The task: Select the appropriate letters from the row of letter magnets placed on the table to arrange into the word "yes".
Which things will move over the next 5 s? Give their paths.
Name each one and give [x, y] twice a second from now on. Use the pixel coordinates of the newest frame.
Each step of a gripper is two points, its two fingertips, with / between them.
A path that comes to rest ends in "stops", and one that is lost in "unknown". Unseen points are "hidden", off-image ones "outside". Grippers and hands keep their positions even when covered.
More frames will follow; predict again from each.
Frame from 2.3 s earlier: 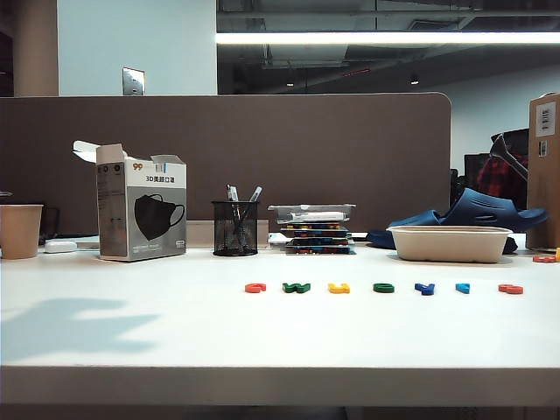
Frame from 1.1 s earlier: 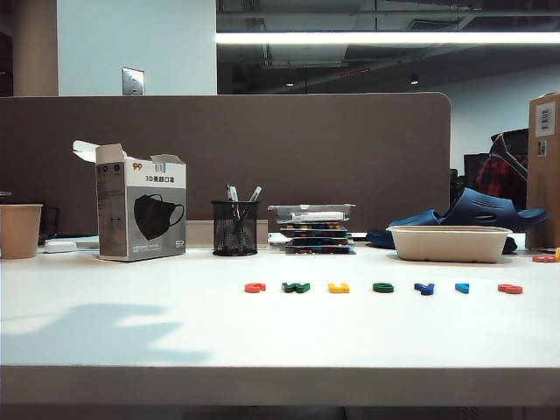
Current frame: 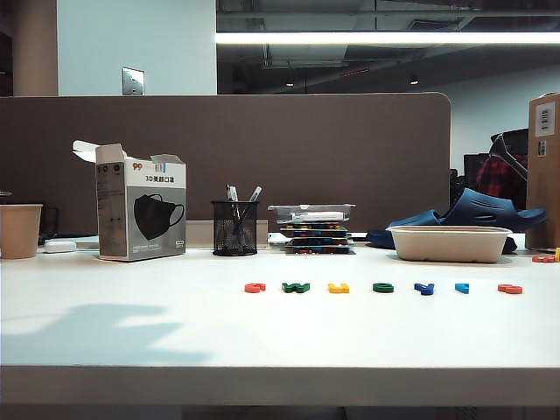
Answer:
robot's right gripper: outside outside [444, 50]/[450, 53] [419, 147]/[436, 155] [431, 222]/[450, 225] [403, 254]/[421, 253] [407, 275]/[424, 272] [406, 285]/[423, 281] [406, 292]/[423, 288] [411, 292]/[421, 290] [423, 292]/[427, 291]

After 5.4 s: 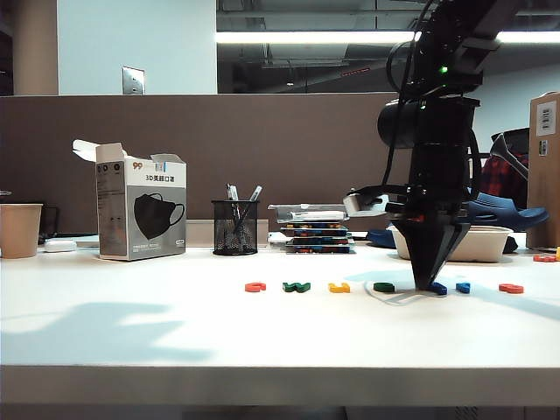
dark blue letter y magnet: [435, 288] [422, 261] [403, 206] [350, 192] [289, 215] [250, 270] [241, 307] stops
robot's right gripper: [422, 290]/[423, 290] [404, 259]/[405, 259] [400, 200]/[401, 200] [337, 184]/[338, 184] [281, 206]/[283, 206] [235, 278]/[237, 278] [230, 308]/[232, 307] [211, 310]/[237, 309] [211, 307]/[239, 306] [211, 295]/[238, 294] [248, 222]/[273, 223]

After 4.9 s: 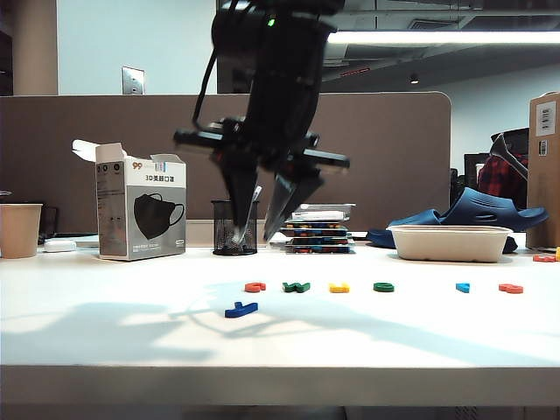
robot's right gripper: [238, 239]/[263, 240] [296, 190]/[328, 190] [357, 209]/[396, 207] [359, 254]/[397, 250] [367, 274]/[407, 270] [366, 280]/[405, 279] [364, 284]/[403, 284] [361, 283]/[400, 283] [362, 284]/[401, 283] [361, 292]/[400, 292] [368, 294]/[399, 293]

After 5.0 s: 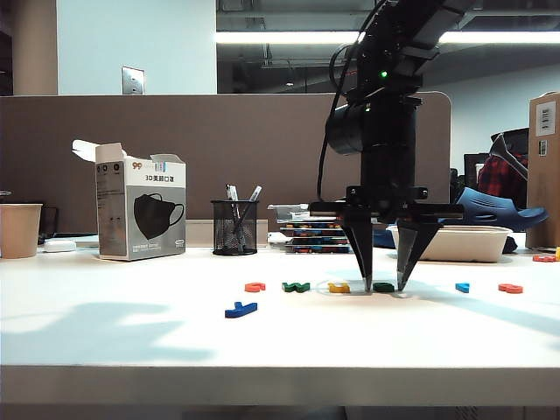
green letter e magnet: [383, 288] [385, 287] [387, 287] [385, 285] [377, 276] [370, 250] [350, 229] [301, 228] [305, 266] [292, 299] [290, 308]
robot's right gripper: [368, 294]/[399, 293] [372, 294]/[397, 293] [375, 294]/[393, 293] [375, 293]/[392, 293] [369, 283]/[385, 283] [369, 260]/[386, 261] [347, 229]/[365, 231] [290, 231]/[310, 233] [296, 277]/[318, 278] [278, 312]/[300, 313] [278, 312]/[299, 313]

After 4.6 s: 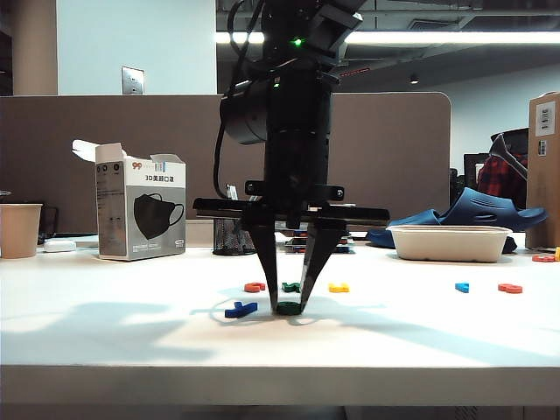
robot's right gripper: [276, 312]/[298, 313] [277, 312]/[298, 313] [279, 313]/[302, 314] [267, 312]/[310, 313] [272, 280]/[314, 283] [314, 230]/[353, 233] [376, 226]/[416, 226] [449, 220]/[487, 218] [487, 217]/[525, 220] [495, 228]/[532, 230] [486, 251]/[522, 253]

